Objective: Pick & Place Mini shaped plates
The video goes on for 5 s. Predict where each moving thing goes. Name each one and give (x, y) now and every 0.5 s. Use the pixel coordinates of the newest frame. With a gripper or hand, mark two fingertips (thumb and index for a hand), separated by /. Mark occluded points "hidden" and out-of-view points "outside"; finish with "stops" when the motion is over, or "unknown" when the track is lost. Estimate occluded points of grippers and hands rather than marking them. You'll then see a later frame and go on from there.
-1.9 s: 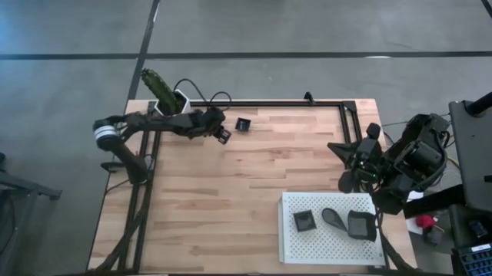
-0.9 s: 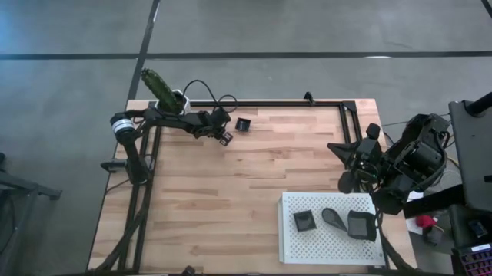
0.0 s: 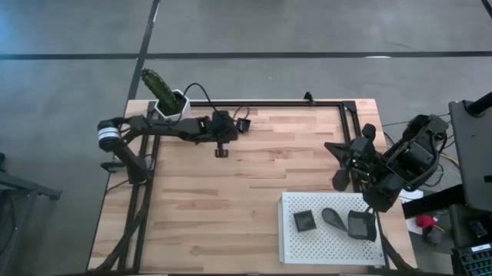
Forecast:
small black teardrop plate: hidden (261, 142) (271, 151) stops
robot's left gripper: (230, 134)/(230, 134) (257, 145)/(257, 145) (268, 156)/(268, 156) (268, 162)/(268, 162) (269, 160)/(268, 163) (267, 153)/(266, 157) (253, 157)/(252, 162) (229, 152)/(230, 156) (221, 148)/(221, 153) stops
robot's right gripper: (325, 145)/(325, 144) (323, 145)/(323, 145) (322, 148)/(322, 148) (322, 148)/(322, 148) (322, 148)/(322, 148) (320, 139)/(320, 139) (299, 142)/(299, 142) (286, 144)/(286, 144) (285, 147)/(286, 145) (279, 150)/(282, 148) (274, 151)/(277, 149)

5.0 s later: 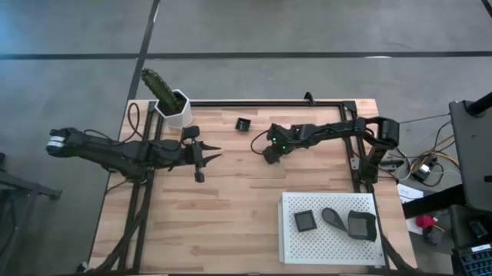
small black teardrop plate: (272, 154) (272, 154) (272, 154) (278, 153) (297, 165) (314, 183) (322, 197) (329, 210) (329, 216) stops
human hand: outside (17, 180)/(26, 184) (78, 80)/(88, 80) (147, 83)/(145, 92) (205, 48)/(200, 56) (268, 1)/(264, 3) outside outside outside outside outside
robot's right gripper: (274, 151)/(277, 149) (275, 151)/(278, 149) (276, 151)/(276, 151) (281, 149)/(282, 149) (302, 164)/(302, 164) (319, 182)/(319, 182) (342, 195)/(342, 195) (339, 213)/(339, 213) (339, 216)/(339, 216) (337, 217)/(341, 216) (323, 183)/(327, 181)

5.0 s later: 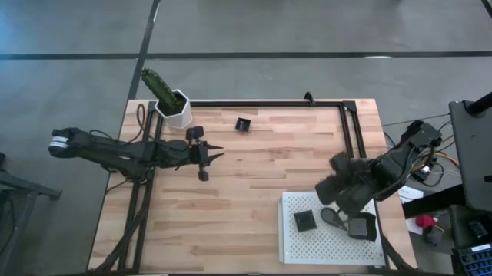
small black square plate: (243, 124) (243, 124) (243, 124) (243, 124) (244, 124) (246, 125) (254, 134) (271, 155) (276, 163) stops
robot's left gripper: (223, 148)/(223, 153) (232, 143)/(232, 148) (238, 132)/(238, 136) (239, 128)/(239, 131) (239, 127)/(239, 130) (241, 128)/(241, 130) (254, 137)/(254, 137) (271, 162)/(271, 162) (274, 168)/(274, 168) (273, 168)/(271, 172) (268, 168)/(267, 173)
robot's right gripper: (323, 183)/(327, 181) (321, 158)/(323, 155) (321, 158)/(323, 156) (321, 158)/(323, 156) (321, 158)/(323, 156) (321, 158)/(323, 155) (321, 158)/(323, 155) (321, 157)/(323, 154) (321, 157)/(323, 154) (320, 155)/(322, 152) (314, 147)/(316, 145)

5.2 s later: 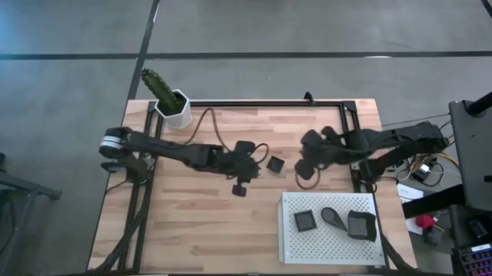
small black square plate: (275, 164) (275, 164) (275, 164) (275, 164) (275, 164) (275, 164) (275, 164) (275, 164) (275, 163) (284, 163) (300, 182)
robot's left gripper: (261, 169)/(260, 173) (240, 160)/(241, 165) (237, 160)/(237, 165) stops
robot's right gripper: (302, 151)/(303, 149) (288, 153)/(290, 151) (286, 154)/(287, 152) (281, 157)/(282, 156) (278, 158)/(279, 157) (279, 159)/(281, 157) (279, 162)/(281, 160) (278, 161)/(279, 160) (279, 160)/(279, 160) (283, 154)/(283, 154) (304, 174)/(304, 174)

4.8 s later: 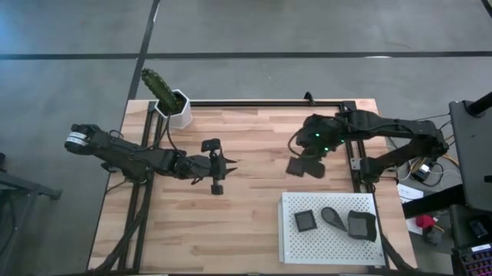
small black square plate: (296, 167) (307, 205) (306, 219) (307, 225) stops
robot's left gripper: (236, 162)/(237, 167) (237, 162)/(237, 167) (237, 162)/(237, 167) (237, 162)/(237, 167) (237, 162)/(238, 167) (237, 162)/(237, 167) (237, 162)/(237, 167) (237, 162)/(237, 167) (237, 162)/(237, 167) (237, 165)/(237, 166) (211, 159)/(211, 159)
robot's right gripper: (298, 159)/(298, 159) (307, 196)/(307, 196) (303, 215)/(303, 215) (303, 217)/(303, 217) (308, 215)/(308, 215) (310, 214)/(309, 212) (311, 215)/(308, 211) (310, 215)/(309, 213) (313, 217)/(311, 215) (307, 197)/(307, 197) (319, 182)/(319, 182)

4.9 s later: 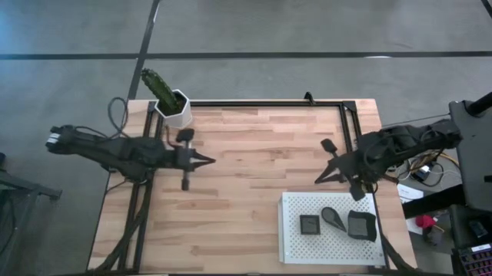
human hand: outside outside outside outside outside (275, 12)/(280, 16) (238, 39)/(243, 44) (149, 81)/(157, 87) (103, 102)/(116, 103) (34, 128)/(46, 130) (39, 133)/(49, 132)
robot's left gripper: (217, 161)/(217, 161) (192, 155)/(192, 155) (176, 151)/(176, 151) (177, 150)/(177, 150) (180, 151)/(180, 151) (190, 158)/(190, 158) (194, 161)/(194, 161) stops
robot's right gripper: (315, 184)/(315, 184) (332, 171)/(332, 171) (353, 163)/(353, 163) (353, 160)/(353, 160) (352, 160)/(352, 160) (334, 170)/(334, 170) (321, 177)/(321, 177) (315, 180)/(315, 180) stops

